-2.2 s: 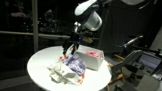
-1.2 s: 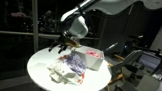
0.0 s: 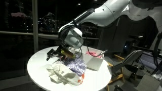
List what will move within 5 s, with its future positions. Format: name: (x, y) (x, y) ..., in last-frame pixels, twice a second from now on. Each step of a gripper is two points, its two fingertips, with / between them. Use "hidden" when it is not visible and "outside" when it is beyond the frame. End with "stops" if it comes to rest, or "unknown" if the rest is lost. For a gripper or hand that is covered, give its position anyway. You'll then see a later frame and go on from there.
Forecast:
gripper: (56, 63)/(48, 60) (55, 66)/(45, 63) (64, 63)/(54, 61) (64, 58)/(53, 56) (63, 60)/(53, 58) (62, 63)/(52, 62) (61, 66)/(54, 65) (57, 66)/(55, 66) (56, 63)/(55, 63) (57, 52)/(56, 52) (59, 52)/(54, 52)

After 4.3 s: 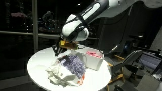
white and orange plastic bag: (64, 73) (64, 73) (64, 73) (64, 74) (63, 74) (62, 74) (62, 71) (61, 68) (61, 67) (60, 68) (59, 69)
purple patterned cloth: (74, 66) (74, 66) (74, 66) (74, 67) (73, 67) (72, 67) (71, 67) (69, 67) (68, 67) hidden hidden
gripper: (57, 56)/(55, 56) (59, 49)/(56, 49) (61, 58)/(52, 58) (61, 64)/(51, 63) (58, 67)/(51, 66) (52, 66)/(51, 66) (49, 61)/(48, 61) (48, 52)/(47, 51) (49, 42)/(48, 41) (51, 44)/(50, 43) (52, 54)/(44, 52)

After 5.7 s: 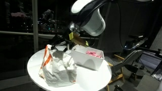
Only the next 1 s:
gripper: (63, 52)/(52, 50) (72, 47)/(62, 44) (76, 48)/(66, 45)

